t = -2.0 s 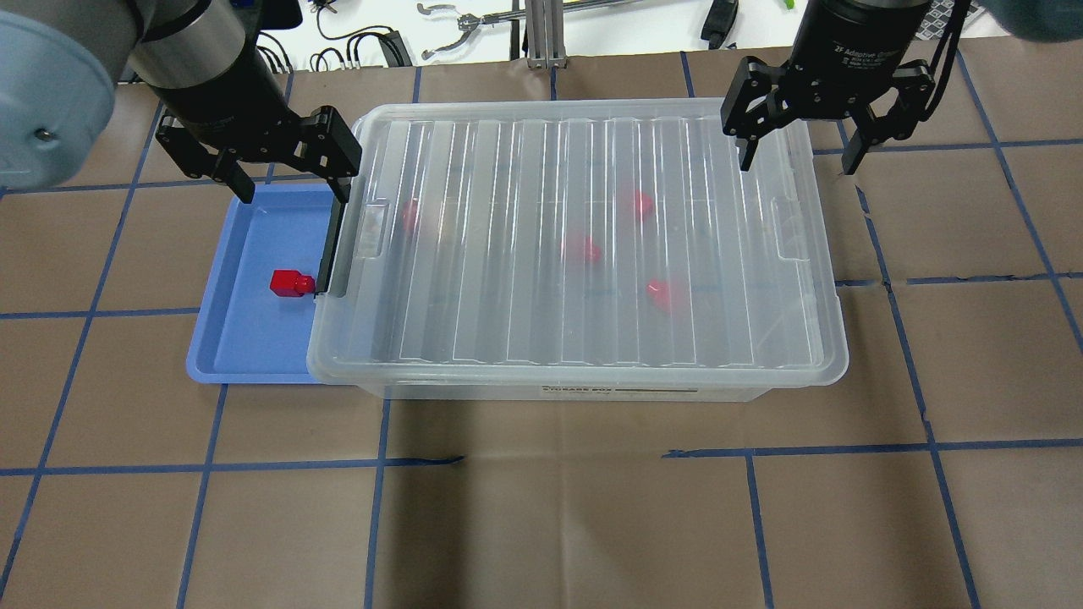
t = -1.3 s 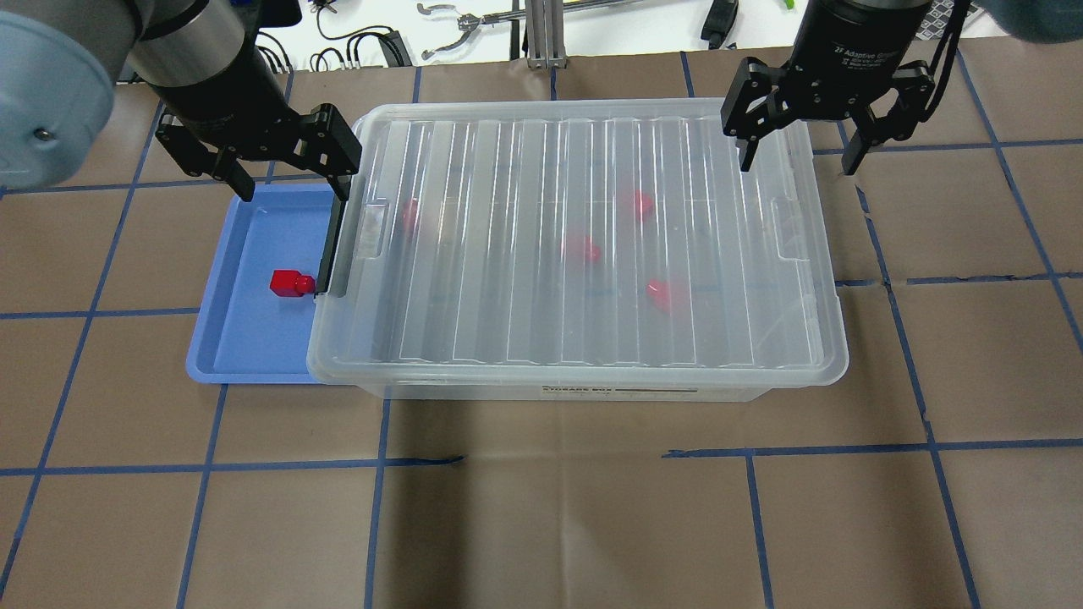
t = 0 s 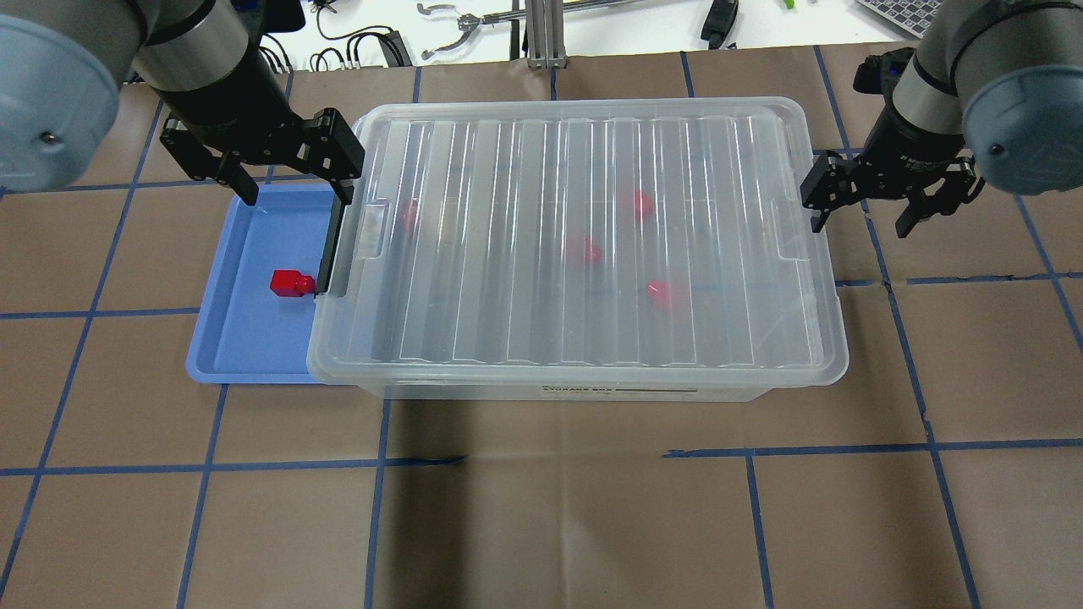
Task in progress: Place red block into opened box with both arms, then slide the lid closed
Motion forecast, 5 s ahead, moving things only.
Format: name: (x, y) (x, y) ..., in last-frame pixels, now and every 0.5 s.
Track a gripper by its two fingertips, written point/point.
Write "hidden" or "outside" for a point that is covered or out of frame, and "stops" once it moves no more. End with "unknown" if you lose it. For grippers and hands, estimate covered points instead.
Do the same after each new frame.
clear plastic lid: (579, 242) (579, 242) (580, 241) (591, 240) (619, 239) (654, 239) (689, 240) (709, 240) (743, 238) (761, 237) (766, 238)
robot's left gripper: (259, 198)/(346, 197) (260, 201)/(347, 199) (261, 203)/(347, 204) (262, 202)/(345, 211) (256, 201)/(327, 229) (233, 191)/(266, 244) (216, 195)/(213, 257) (245, 201)/(232, 260) (275, 229)/(259, 281) (290, 247)/(274, 295) (297, 260)/(284, 300)
robot's right gripper: (817, 228)/(896, 233) (809, 252)/(885, 257) (811, 255)/(886, 257) (822, 251)/(895, 246) (850, 251)/(922, 243) (880, 251)/(952, 243) (914, 256)/(987, 247) (939, 259)/(1014, 251) (970, 255)/(1047, 248) (993, 255)/(1071, 249) (1000, 257)/(1079, 252)

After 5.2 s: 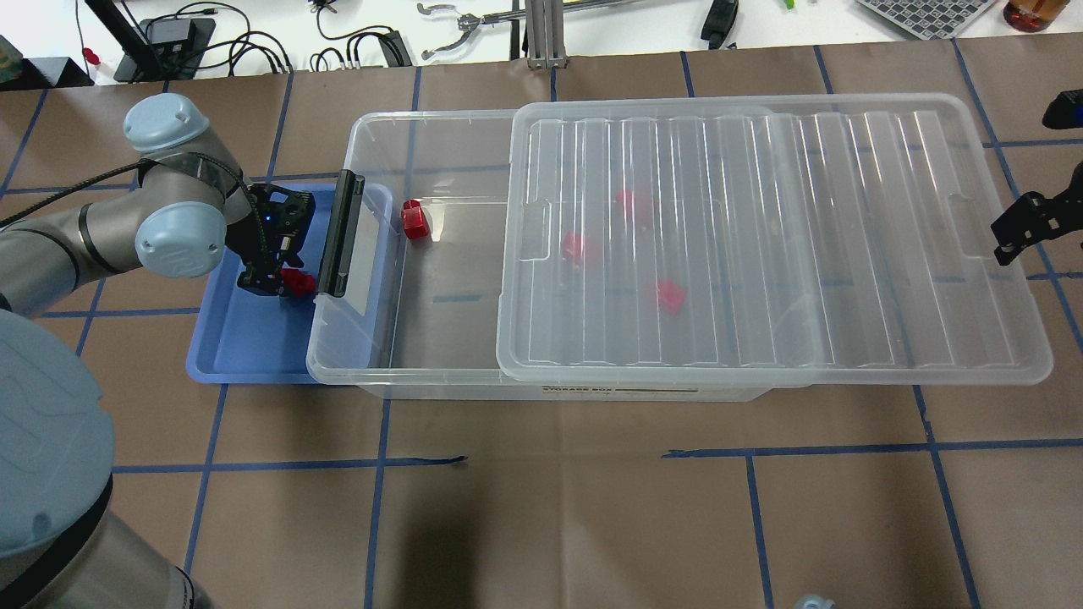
red block: (293, 281) (289, 267) (274, 254) (259, 240) (301, 237) (373, 241) (427, 251) (436, 275) (446, 291) stops
robot's left gripper: (296, 265)/(286, 295) (286, 257)/(280, 276) (267, 240)/(261, 261) (250, 230)/(243, 252) (314, 217)/(311, 240) (396, 220)/(396, 242) (422, 244)/(422, 265) (432, 272)/(432, 293) (439, 283)/(440, 303) (441, 277)/(442, 308) (428, 238)/(429, 290)
robot's right gripper: (1004, 258)/outside (1005, 253)/outside (944, 203)/(1040, 200) (836, 154)/(938, 150) (767, 164)/(864, 164) (765, 175)/(862, 176) stops

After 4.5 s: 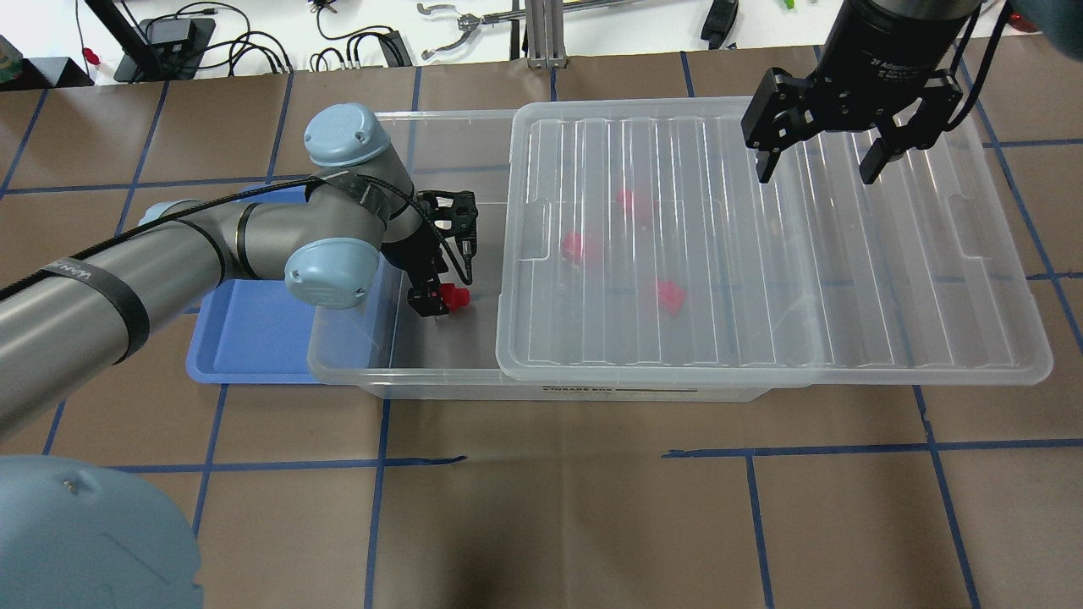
clear plastic lid: (768, 239) (768, 239) (768, 239) (768, 239) (768, 239) (768, 239) (768, 239) (768, 239) (768, 239) (732, 235) (718, 235)
robot's left gripper: (441, 274)/(441, 308) (427, 235)/(428, 287) (401, 200)/(401, 255) (363, 182)/(371, 237) (335, 156)/(376, 205) (299, 131)/(373, 158) (264, 159)/(350, 162) (260, 181)/(347, 182) stops
robot's right gripper: (764, 176)/(859, 178) (766, 176)/(862, 178) (784, 172)/(879, 175) (908, 161)/(1003, 164) (1048, 179)/outside outside (1060, 266)/outside (1041, 273)/outside (1017, 273)/outside (991, 267)/(1072, 271) (973, 263)/(1053, 264)

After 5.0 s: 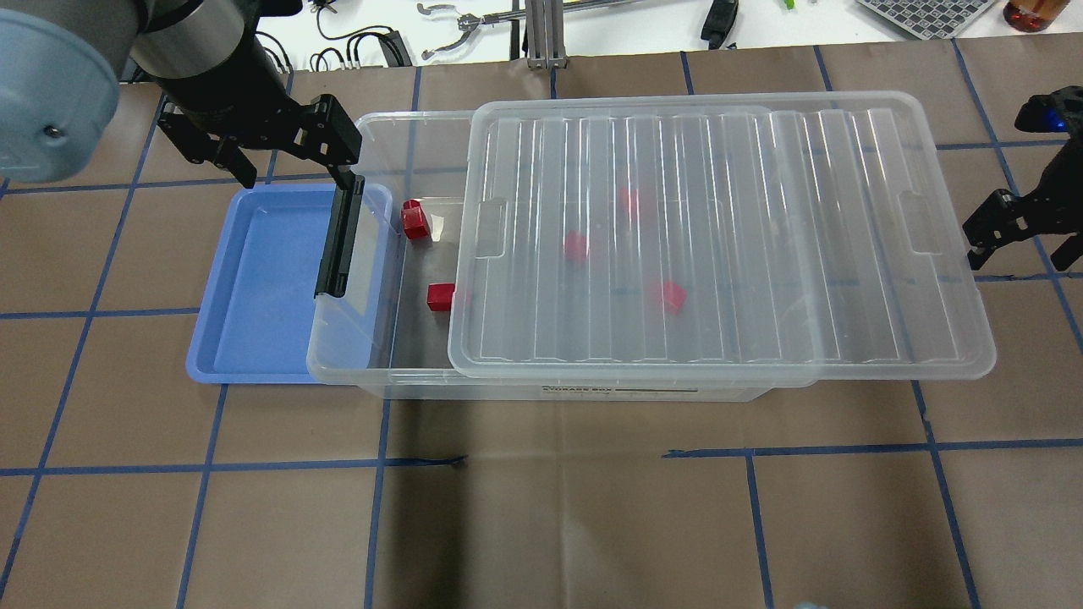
clear plastic lid: (717, 235) (696, 234) (674, 233) (644, 235) (616, 239) (593, 240) (584, 240) stops
robot's right gripper: (971, 263)/(1051, 264) (948, 260)/(1026, 258) (925, 258)/(1000, 258) (895, 259)/(969, 258) (872, 266)/(946, 266) (845, 267)/(918, 266) (852, 250)/(927, 248) (866, 197)/(952, 196) (767, 154)/(862, 157) (739, 165)/(834, 167) (743, 169)/(837, 170)

